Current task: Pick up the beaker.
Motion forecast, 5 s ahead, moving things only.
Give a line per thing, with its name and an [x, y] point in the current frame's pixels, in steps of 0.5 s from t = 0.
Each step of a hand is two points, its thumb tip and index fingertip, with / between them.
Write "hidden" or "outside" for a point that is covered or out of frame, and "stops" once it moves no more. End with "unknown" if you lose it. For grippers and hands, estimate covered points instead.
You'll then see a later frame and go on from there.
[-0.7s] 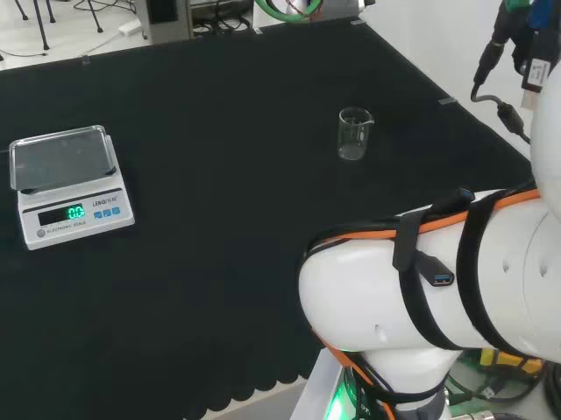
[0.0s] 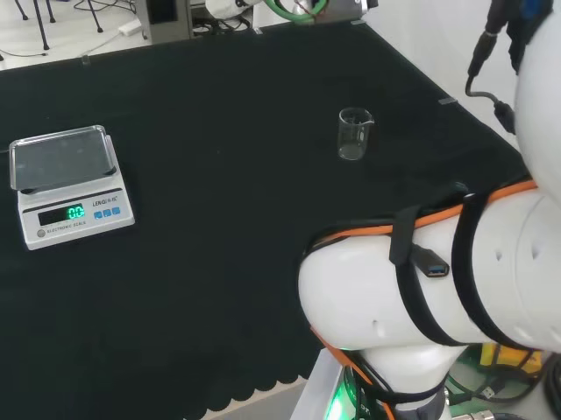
clear glass beaker: [353, 134] [353, 134] [353, 134] [353, 134] [353, 134] hidden hidden hidden hidden hidden [337, 128]
robot hand: [213, 9]/[270, 0] [232, 45]/[291, 21] [260, 81]/[314, 44] [292, 104]/[335, 63] [307, 113]/[346, 73] [316, 127]/[351, 88] [324, 141]/[357, 103] [329, 151]/[360, 115] [331, 154]/[359, 121] [326, 146]/[352, 117] [321, 142]/[345, 113]

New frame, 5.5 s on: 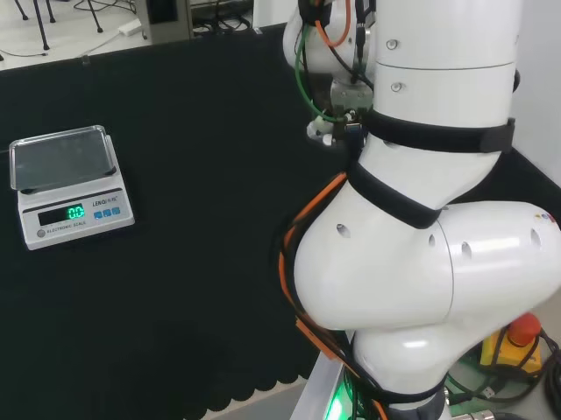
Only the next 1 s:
clear glass beaker: [327, 119] [288, 96] [228, 87]
robot hand: [312, 131]/[335, 103] [273, 109]/[297, 81] [218, 101]/[239, 71]

